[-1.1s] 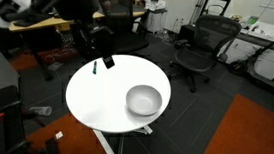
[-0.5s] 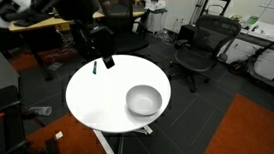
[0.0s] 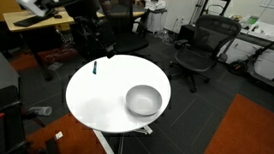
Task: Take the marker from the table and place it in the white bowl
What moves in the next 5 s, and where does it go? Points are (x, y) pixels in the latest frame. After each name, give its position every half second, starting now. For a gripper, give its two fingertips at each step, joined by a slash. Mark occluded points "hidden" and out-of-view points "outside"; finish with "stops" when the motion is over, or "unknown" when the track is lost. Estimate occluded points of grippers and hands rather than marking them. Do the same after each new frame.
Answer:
teal marker: (95, 68) (95, 68) (95, 68) (95, 68) (95, 68) (95, 68) (95, 68) (95, 68) (95, 68) (96, 68) (101, 63)
gripper: (111, 56)/(96, 48) (112, 41)/(95, 39) (106, 35)/(90, 36) (101, 40)/(85, 41) (102, 47)/(87, 49) (105, 54)/(91, 56) (104, 60)/(91, 62) (102, 63)/(89, 65) (99, 65)/(92, 66) (97, 65)/(94, 65) (101, 63)/(99, 63)

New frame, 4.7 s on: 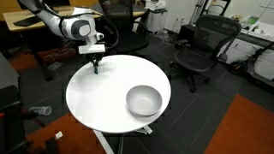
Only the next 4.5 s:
teal marker: (96, 68) (106, 60) (116, 52) (128, 51) (137, 58) (140, 70) (139, 84) (139, 92) (140, 99) (143, 104)
gripper: (97, 65)/(95, 65) (106, 59)/(104, 59) (120, 50)/(118, 49) (133, 48)/(131, 48) (144, 56)/(142, 55) (151, 70)/(149, 68) (146, 87)/(146, 84) (145, 95)/(144, 92) (147, 96)/(146, 89) (147, 95)/(146, 80)

